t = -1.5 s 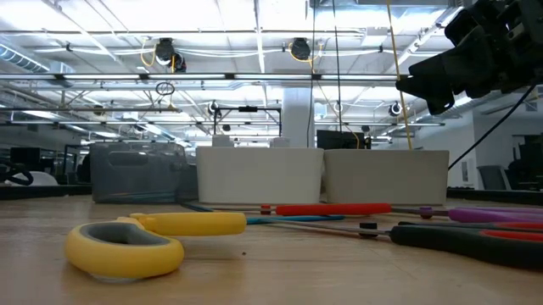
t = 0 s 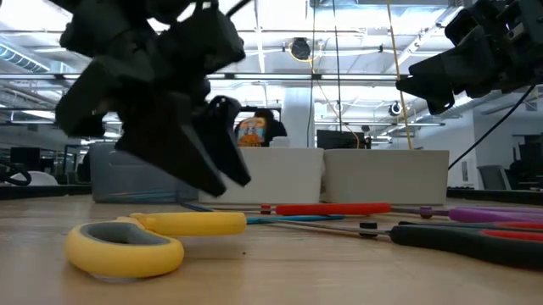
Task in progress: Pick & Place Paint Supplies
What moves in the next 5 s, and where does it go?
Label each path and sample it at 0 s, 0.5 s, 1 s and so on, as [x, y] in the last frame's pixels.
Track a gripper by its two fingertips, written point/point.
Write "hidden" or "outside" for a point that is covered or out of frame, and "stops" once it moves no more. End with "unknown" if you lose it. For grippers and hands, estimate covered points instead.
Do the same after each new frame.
blue paintbrush: [216, 212] [214, 209] [212, 207] [220, 193] [242, 94] [236, 3] hidden hidden hidden hidden hidden
robot's left gripper: [250, 183]/[225, 194] [249, 213]/[228, 227] [242, 220]/[237, 223] [283, 183]/[283, 183] [305, 8]/[305, 7] outside outside outside outside outside outside

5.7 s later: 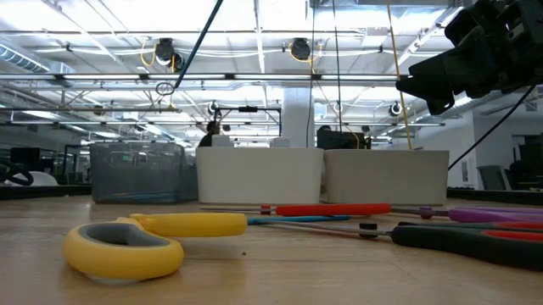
blue paintbrush: [204, 32] [190, 72] [175, 112] [167, 108] [164, 74] [161, 41] [168, 47] [182, 94] [163, 135] [155, 144] [151, 146]
robot's left gripper: outside [222, 10]/[222, 10] [196, 78]/[196, 78] [204, 69]/[204, 69] outside outside outside [201, 41]/[201, 41] [187, 101]/[187, 101] [177, 119]/[177, 119] [176, 121]/[176, 121]

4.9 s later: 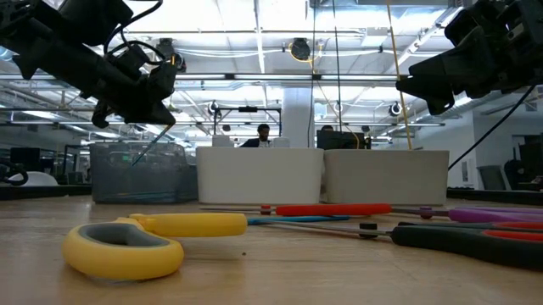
blue paintbrush: [152, 146] [149, 147] [149, 147] [141, 196] stops
robot's left gripper: [176, 121]/[176, 121] [175, 122]/[175, 122] [175, 122]/[175, 122] [170, 121]/[183, 115] [209, 47]/[208, 18] [199, 11]/outside [243, 154]/[226, 148] [229, 220]/[222, 229] [225, 215]/[223, 226] [197, 199]/[188, 209] [192, 203]/[187, 215]

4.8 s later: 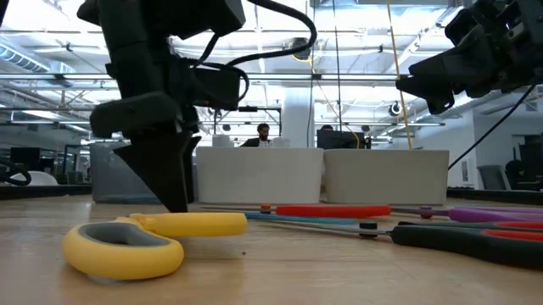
robot's left gripper: [190, 205]/[183, 216] [206, 200]/[196, 213] [222, 195]/[205, 211] [216, 211]/[196, 225] [193, 225]/[177, 230] [187, 227]/[176, 229] [185, 229]/[171, 229] [178, 232]/[167, 228] [193, 226]/[172, 233] [194, 221]/[168, 235] [186, 223]/[160, 237]

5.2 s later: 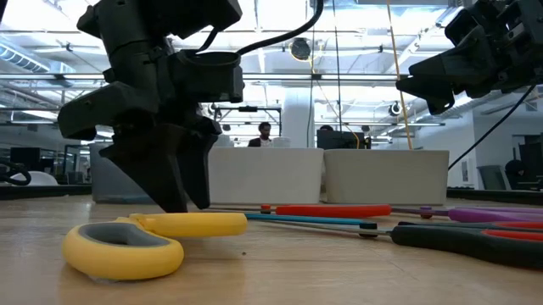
blue paintbrush: [273, 218] [273, 218] [273, 218] [273, 218] [273, 217] [274, 216] [270, 192] [259, 84] [242, 47] [214, 81] [185, 114]
robot's left gripper: [182, 224]/[156, 238] [174, 226]/[146, 239] [188, 228]/[166, 236] [184, 228]/[161, 237] [180, 229]/[168, 234] [175, 232]/[174, 232] [166, 201]/[166, 201] [205, 90]/[205, 90] [190, 65]/[190, 65] [160, 91]/[160, 91] [147, 129]/[147, 129]

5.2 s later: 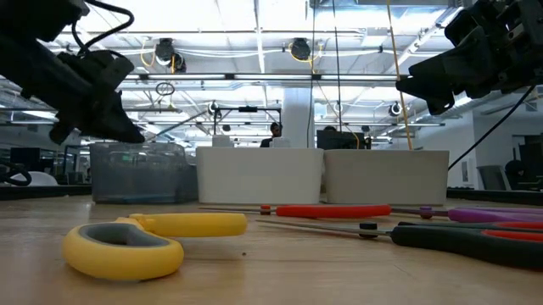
blue paintbrush: [141, 197] [141, 197] [136, 197] [132, 197] [128, 197] [128, 197] [128, 197] [130, 197] stops
blue paintbrush: [174, 127] [171, 135] [157, 155] [143, 176] [132, 193] [132, 196] [132, 196] [134, 196] stops
translucent gray bin: [137, 173] [137, 173] [133, 173] [128, 173] [125, 173] [125, 173] [125, 173] [127, 173] stops
robot's left gripper: [144, 141]/[144, 141] [142, 147]/[142, 147] [133, 149]/[133, 149] [116, 161]/[116, 161] [117, 162]/[122, 161] [104, 122]/[115, 119] [55, 144]/[74, 145] [85, 144]/[100, 141] [124, 127]/[134, 116] [190, 62]/[191, 37] [186, 10]/outside

